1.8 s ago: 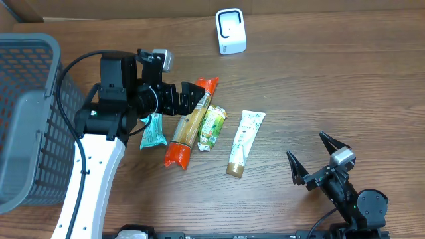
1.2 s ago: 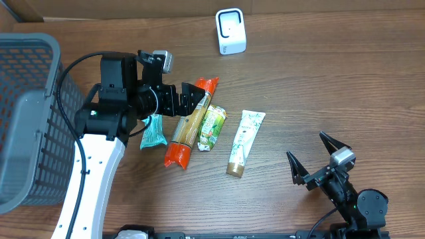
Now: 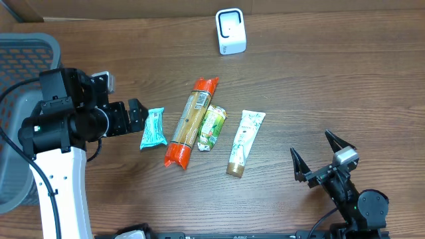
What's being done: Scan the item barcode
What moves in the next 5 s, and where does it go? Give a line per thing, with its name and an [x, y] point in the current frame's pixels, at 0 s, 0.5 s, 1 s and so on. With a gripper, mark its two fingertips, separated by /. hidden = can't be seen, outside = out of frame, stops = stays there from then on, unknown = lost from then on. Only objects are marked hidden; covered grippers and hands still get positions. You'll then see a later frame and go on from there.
white tube with gold cap: [245, 141] [245, 141] [245, 141] [245, 141] [245, 141] [249, 140] [270, 138] [292, 136] [281, 135] [259, 134] [252, 134]
robot's left gripper: [108, 121]/[143, 113] [100, 125]/[137, 116] stops
robot's right gripper: [292, 149]/[324, 131] [290, 154]/[321, 132] [274, 128]/[296, 116] [250, 132]/[270, 139] [239, 139]/[262, 150] [242, 145]/[245, 146] [280, 145]/[282, 146] [306, 138]/[307, 138] [260, 144]/[289, 139] [247, 128]/[279, 129] [256, 126]/[285, 132]

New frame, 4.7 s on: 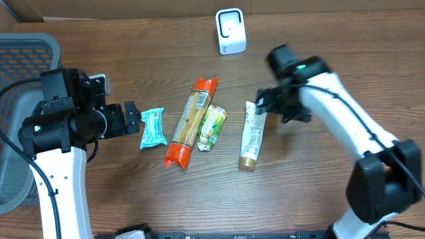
white tube with gold cap: [252, 134] [252, 134] [253, 136] [266, 132] [270, 131] [274, 129] [291, 119] [292, 117] [291, 118] [291, 113] [290, 108]
robot's right gripper: [261, 111]/[294, 116] [251, 134]/[275, 140] [248, 144]/[256, 148] [264, 144]/[270, 145] [256, 124]/[279, 121] [255, 162]/[277, 161] [294, 126]/[317, 132] [282, 112]/[300, 125] [275, 114]/[288, 128] [272, 137]/[274, 137] [278, 122]/[291, 126]

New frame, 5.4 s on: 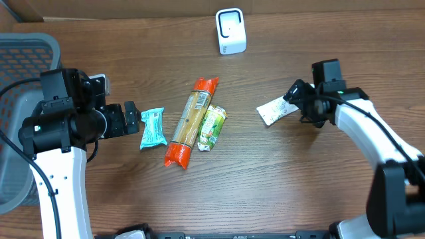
white tube with gold cap: [289, 104] [283, 109] [277, 111] [274, 110] [273, 110] [273, 112] [275, 116] [278, 121] [284, 122] [285, 122] [278, 121]
robot's right gripper: [287, 95]/[308, 113] [285, 101]/[297, 109] [262, 124]/[279, 123] [276, 110]/[293, 116] [271, 110]/[284, 114] [268, 113]/[279, 117] [271, 118]/[271, 119] [284, 129]/[284, 129] [281, 126]/[291, 124] [281, 126]/[301, 127] [271, 126]/[284, 130]

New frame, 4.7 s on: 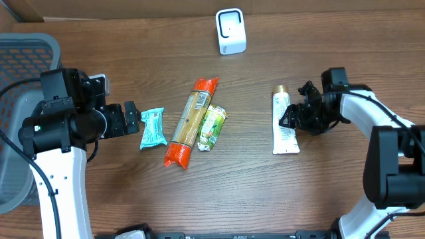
white tube with gold cap: [284, 122] [277, 122] [274, 125] [265, 121] [255, 109] [254, 100] [262, 67] [257, 39] [251, 12] [242, 25] [245, 30]
robot's right gripper: [280, 125]/[299, 128] [271, 131]/[278, 134] [274, 137]/[274, 137] [267, 135]/[267, 135] [257, 125]/[257, 125] [256, 115]/[256, 115] [262, 84]/[262, 84] [270, 39]/[270, 39] [267, 21]/[267, 21] [253, 34]/[253, 34] [258, 35]/[258, 35]

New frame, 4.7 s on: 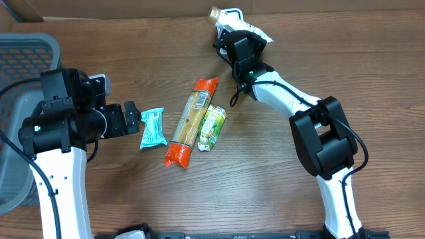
white tube with gold cap: [242, 27] [248, 32] [289, 47] [323, 74] [336, 101] [337, 105] stops
green snack packet: [212, 127] [212, 127] [212, 127] [212, 127] [212, 127] [212, 127] [212, 127] [212, 127] [212, 127] [226, 129] [248, 133]
robot's right gripper: [254, 35]/[254, 35] [262, 42]/[262, 42] [266, 63]/[266, 63] [326, 85]/[326, 85] [331, 98]/[333, 105] [308, 87]/[316, 106] [247, 121]/[269, 128] [221, 108]/[234, 108] [209, 114]/[209, 114] [229, 117]/[232, 118] [251, 127]/[269, 125]

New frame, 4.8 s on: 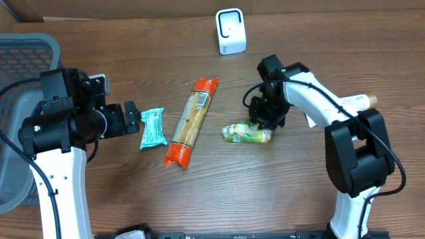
green snack packet: [247, 133] [249, 134] [246, 133] [239, 126] [236, 117] [234, 119] [232, 123] [245, 104] [268, 78] [264, 66] [249, 15]
robot's right gripper: [250, 127]/[258, 130] [256, 134]/[275, 123] [259, 142]/[265, 137] [243, 131]/[243, 131] [235, 127]/[251, 126] [234, 129]/[245, 123] [236, 131]/[237, 131] [249, 110]/[250, 110] [268, 92]/[268, 92] [265, 80]/[265, 80] [248, 32]/[248, 32]

